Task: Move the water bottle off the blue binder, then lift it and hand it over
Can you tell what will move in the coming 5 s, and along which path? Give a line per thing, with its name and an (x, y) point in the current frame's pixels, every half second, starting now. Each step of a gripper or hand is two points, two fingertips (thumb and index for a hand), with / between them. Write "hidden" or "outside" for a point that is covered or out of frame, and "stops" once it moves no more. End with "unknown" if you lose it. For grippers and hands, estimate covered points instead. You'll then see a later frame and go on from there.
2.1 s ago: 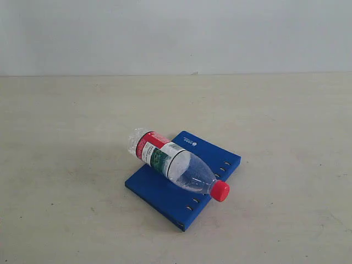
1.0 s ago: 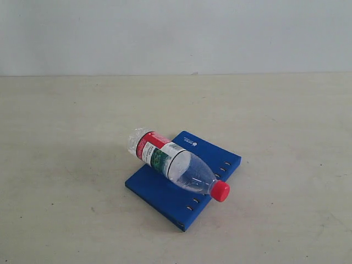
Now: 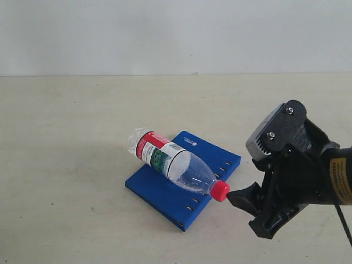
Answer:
clear water bottle with red cap: (175, 163) (175, 163) (175, 163) (177, 161) (177, 160) (173, 163) (169, 164) (218, 141) (298, 119) (331, 121) (322, 107)
right gripper: (227, 195)/(230, 200) (217, 195)/(223, 195) (210, 203)/(221, 191) (207, 192)/(221, 176) (207, 187)/(220, 172) (207, 191)/(221, 174) (207, 193)/(223, 174) (235, 145)/(252, 134) (285, 95)/(307, 91) (318, 101)/(338, 98) (316, 79)/(338, 77)
human hand: outside outside outside outside (73, 0)/(86, 24) (89, 17)/(99, 44) (107, 39)/(112, 67) (104, 34)/(110, 63) (104, 25)/(112, 59) (107, 26)/(114, 60) (105, 27)/(112, 62)

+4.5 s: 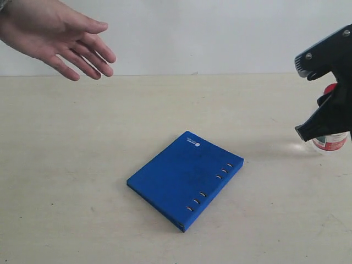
clear water bottle with red cap: (331, 121) (322, 107) (313, 94) (311, 115) (302, 120) (300, 124) stops
right gripper: (318, 101)/(338, 98) (316, 79)/(338, 77) (314, 58)/(338, 56) (312, 78)/(336, 76) (304, 82)/(327, 79) (284, 68)/(303, 66) (176, 16)/(177, 24) (146, 109)/(150, 120) (170, 120)/(174, 129) (186, 129)/(193, 128) (195, 138)/(204, 130)
human hand: (107, 26)/(114, 60) (105, 27)/(112, 62) (104, 29)/(110, 63) (104, 29)/(110, 63) (105, 28)/(112, 63) (107, 30)/(114, 65) (100, 37)/(105, 71) (106, 39)/(111, 73) (106, 32)/(111, 66) (102, 32)/(108, 66) (100, 38)/(105, 72)

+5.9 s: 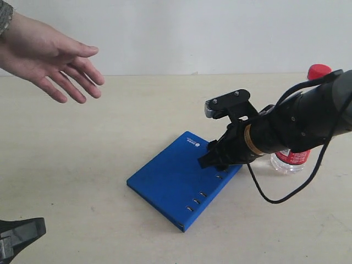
blue ring binder: (185, 179) (185, 179) (185, 179) (181, 182) (136, 202) (133, 203) (133, 203) (133, 203) (118, 207) (100, 205) (89, 199)
right gripper: (199, 161)/(208, 151) (201, 154)/(211, 143) (200, 145)/(210, 135) (189, 156)/(198, 147) (169, 173)/(175, 176) (151, 186)/(155, 191) (167, 168)/(170, 176) (169, 168)/(172, 174) (148, 194)/(167, 196) (131, 194)/(149, 201) (126, 192)/(142, 201)
left gripper: (44, 221)/(45, 230) (44, 221)/(46, 230) (44, 221)/(46, 230) (44, 221)/(46, 230) (44, 221)/(46, 230) (44, 223)/(45, 232) (49, 230)/(49, 240) (67, 214)/(67, 223) (80, 200)/(76, 207) (86, 199)/(79, 206) (94, 197)/(84, 204)
human hand: (97, 50)/(103, 82) (94, 48)/(99, 82) (89, 50)/(95, 83) (85, 50)/(90, 84) (84, 52)/(90, 85) (83, 56)/(88, 89) (84, 58)/(89, 93) (85, 54)/(91, 89) (95, 48)/(101, 84) (100, 52)/(104, 86) (101, 55)/(104, 88)

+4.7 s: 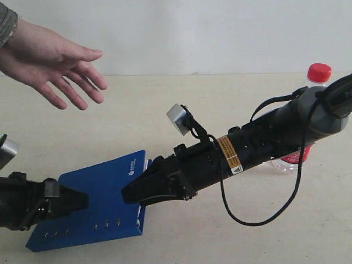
blue ring binder: (92, 203) (86, 194) (92, 202) (97, 208) (97, 209) (120, 206) (126, 200) (130, 188) (129, 165) (130, 160) (140, 170)
right gripper: (123, 194)/(140, 203) (129, 190)/(143, 199) (142, 184)/(150, 192) (158, 179)/(161, 186) (165, 176)/(182, 184) (151, 178)/(173, 195) (148, 188)/(165, 197) (147, 190)/(161, 193) (157, 171)/(171, 174) (163, 164)/(176, 169) (151, 171)/(165, 172)
left gripper: (88, 199)/(80, 206) (99, 195)/(87, 203) (96, 198)/(88, 205) (88, 202)/(84, 209) (62, 204)/(59, 210) (86, 212)/(71, 221) (96, 203)/(81, 210) (104, 188)/(87, 195) (100, 163)/(84, 171) (99, 155)/(83, 163) (107, 163)/(90, 171)
human hand: (102, 53)/(106, 87) (100, 56)/(103, 88) (97, 59)/(100, 87) (94, 61)/(98, 87) (91, 60)/(93, 88) (85, 59)/(87, 87) (86, 56)/(89, 84) (87, 52)/(90, 79) (87, 44)/(92, 73) (87, 41)/(93, 70) (89, 45)/(95, 74)

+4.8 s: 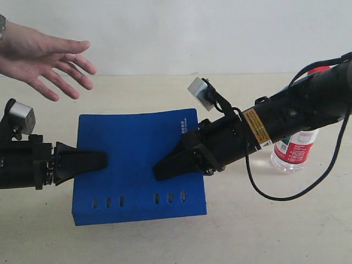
blue ring binder: (139, 168) (140, 173) (146, 172) (151, 165) (154, 161) (152, 151) (146, 135) (146, 139) (136, 125) (129, 123) (126, 122)
right gripper: (154, 172)/(168, 173) (147, 169)/(162, 171) (154, 150)/(168, 153) (159, 143)/(172, 147) (164, 138)/(176, 142) (164, 129)/(175, 133) (161, 117)/(172, 122) (158, 123)/(170, 127) (150, 110)/(163, 114) (143, 108)/(157, 113) (140, 109)/(154, 113)
left gripper: (107, 160)/(90, 168) (107, 168)/(90, 175) (99, 178)/(79, 191) (107, 173)/(92, 188) (110, 164)/(100, 180) (112, 179)/(111, 195) (113, 209)/(123, 225) (105, 168)/(111, 191) (88, 168)/(91, 195) (85, 165)/(89, 190) (80, 148)/(91, 189)
human hand: (89, 44)/(95, 72) (89, 47)/(94, 76) (84, 40)/(92, 73) (80, 33)/(93, 68) (75, 31)/(91, 64) (73, 29)/(90, 58) (73, 28)/(87, 52) (70, 24)/(85, 48) (69, 22)/(83, 46) (71, 29)/(85, 54) (68, 31)/(82, 56)

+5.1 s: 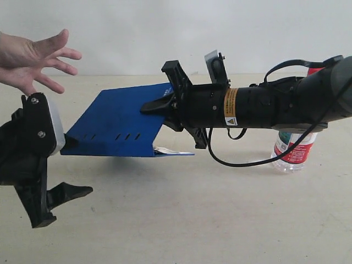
blue ring binder: (125, 122) (124, 126) (120, 141) (122, 134) (124, 127) (122, 136) (115, 155) (104, 152) (89, 134) (69, 104) (65, 108)
right gripper: (140, 109)/(154, 114) (139, 114)/(153, 118) (134, 128)/(149, 131) (134, 122)/(148, 127) (133, 116)/(148, 123) (135, 125)/(153, 135) (140, 145)/(161, 158) (146, 162)/(170, 172) (153, 178)/(177, 181) (151, 177)/(177, 183) (150, 178)/(174, 184)
left gripper: (78, 142)/(92, 190) (74, 134)/(89, 169) (90, 134)/(102, 168) (100, 132)/(107, 162) (109, 131)/(111, 155) (108, 138)/(108, 160) (99, 150)/(100, 171) (84, 146)/(88, 166) (65, 130)/(71, 148) (34, 104)/(34, 134) (47, 108)/(51, 131)
human hand: (66, 31)/(81, 56) (65, 26)/(81, 52) (64, 23)/(80, 50) (63, 23)/(79, 50) (63, 23)/(77, 50) (62, 26)/(76, 54) (61, 31)/(73, 59) (61, 43)/(70, 73) (61, 60)/(68, 92) (71, 79)/(84, 136) (58, 85)/(61, 124)

